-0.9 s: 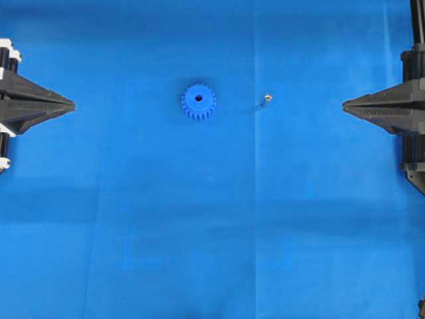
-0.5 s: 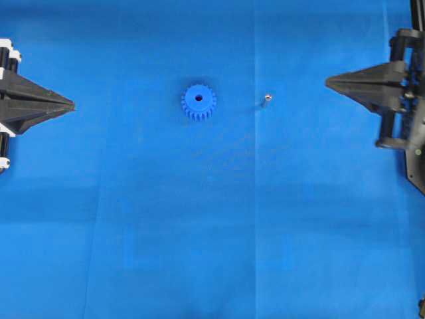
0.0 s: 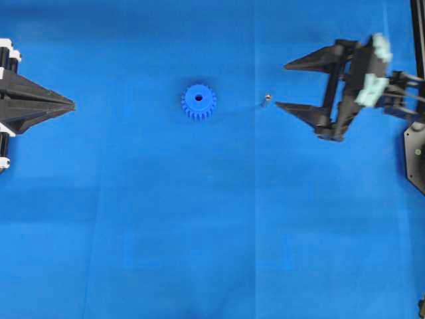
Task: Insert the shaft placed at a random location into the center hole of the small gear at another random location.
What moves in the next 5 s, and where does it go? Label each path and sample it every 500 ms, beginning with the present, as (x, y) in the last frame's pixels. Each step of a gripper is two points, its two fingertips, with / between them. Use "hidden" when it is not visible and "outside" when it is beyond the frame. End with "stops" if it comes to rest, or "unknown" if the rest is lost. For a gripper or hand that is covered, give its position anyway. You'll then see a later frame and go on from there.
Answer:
small metal shaft: (267, 100) (267, 100) (267, 100) (268, 99) (266, 95) (241, 93) (216, 91) (197, 91) (198, 95) stops
robot's right gripper: (277, 101)/(287, 66) (261, 105)/(273, 75) (264, 100)/(266, 95) (266, 99)/(267, 96) (270, 92)/(271, 89) (236, 86)/(237, 82) (191, 83)/(192, 79) (191, 88)/(192, 84) (191, 92)/(193, 88) (192, 96)/(193, 92) (192, 97)/(194, 91)

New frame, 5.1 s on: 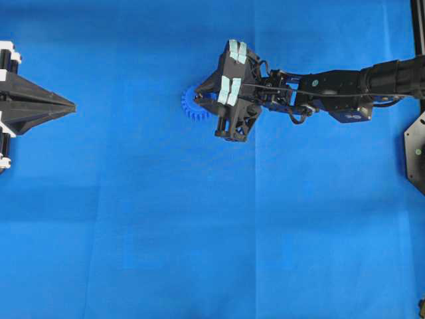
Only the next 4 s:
robot's left gripper: (71, 103)/(70, 107) (71, 103)/(71, 108) (71, 103)/(71, 108) (66, 102)/(65, 107) (62, 103)/(61, 107) stops
robot's right gripper: (191, 101)/(195, 88) (186, 107)/(198, 69) (201, 98)/(213, 56) (257, 108)/(267, 67) (294, 105)/(303, 60) (294, 105)/(303, 61) (294, 105)/(303, 61) (293, 106)/(302, 62) (292, 108)/(301, 65)

